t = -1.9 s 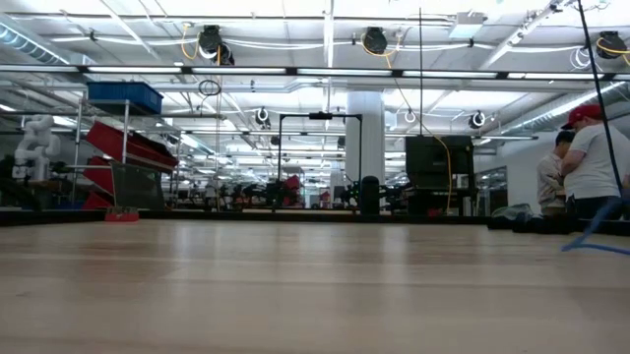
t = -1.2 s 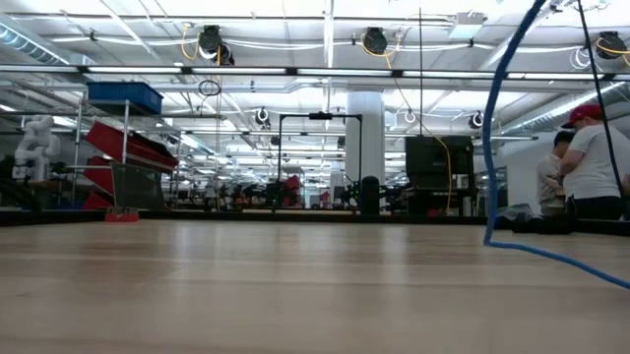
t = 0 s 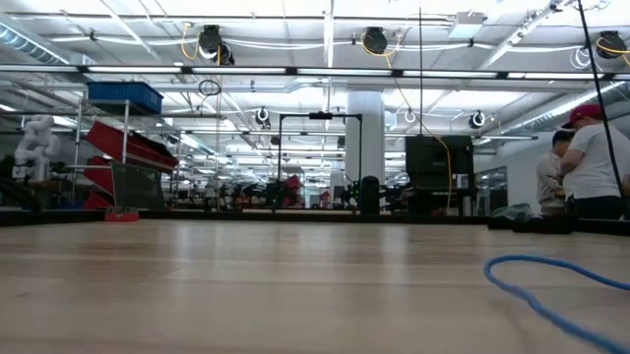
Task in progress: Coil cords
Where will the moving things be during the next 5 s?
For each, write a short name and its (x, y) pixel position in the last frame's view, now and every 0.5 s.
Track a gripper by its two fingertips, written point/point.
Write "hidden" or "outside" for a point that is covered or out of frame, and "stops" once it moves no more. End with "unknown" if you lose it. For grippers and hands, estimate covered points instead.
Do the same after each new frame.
blue cord: (541, 293) (561, 226) (444, 208) (449, 197) (443, 199) (444, 201) (476, 190) (524, 152) (537, 118) (565, 96) hidden

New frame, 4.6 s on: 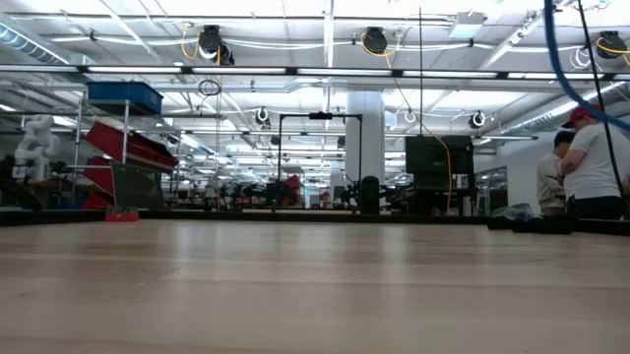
blue cord: (571, 88) hidden hidden hidden hidden (594, 210) (594, 225) (604, 239) hidden hidden hidden

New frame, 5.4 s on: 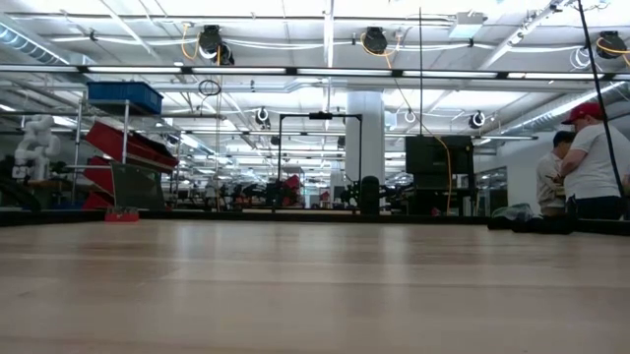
blue cord: hidden hidden hidden hidden (427, 141) (377, 181) (328, 221) (290, 255) (323, 249) (355, 243) (359, 249)

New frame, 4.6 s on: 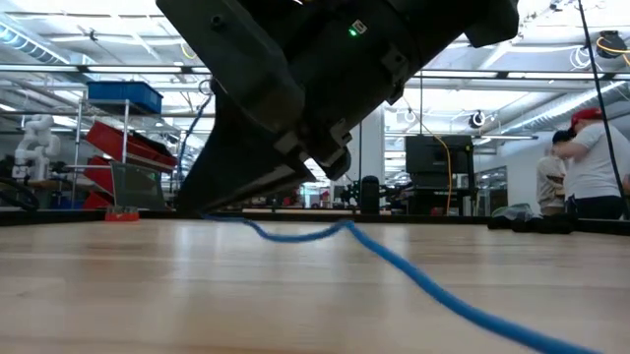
blue cord: (364, 241) (359, 249) hidden (439, 138) (472, 138) (522, 151) (471, 190) (460, 203) (484, 199) (488, 201) (513, 197)
black robot gripper: (178, 209)/(196, 214) (178, 204)/(195, 208) outside outside outside (456, 24)/(463, 27) (493, 54)/(501, 57) (469, 32)/(477, 37) (418, 13)/(426, 17) (394, 23)/(402, 28) outside

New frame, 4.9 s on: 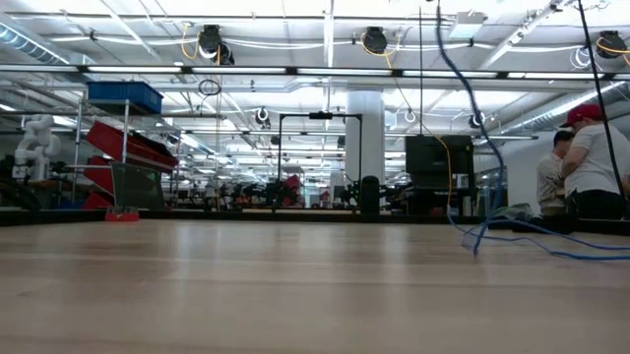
blue cord: (504, 197) (526, 197) (510, 193) (500, 185) (502, 185) (504, 185) (499, 185) (493, 185) (495, 185) (508, 185) (484, 185)

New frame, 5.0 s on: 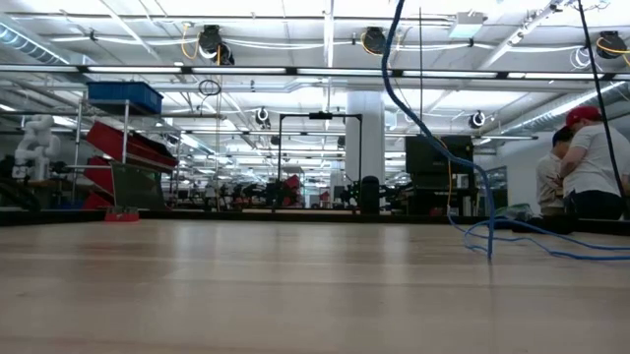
blue cord: (484, 185) (498, 185) (520, 191) (545, 209) (552, 231) (557, 225) (543, 197) (510, 197) (487, 197) (468, 205) (443, 203)

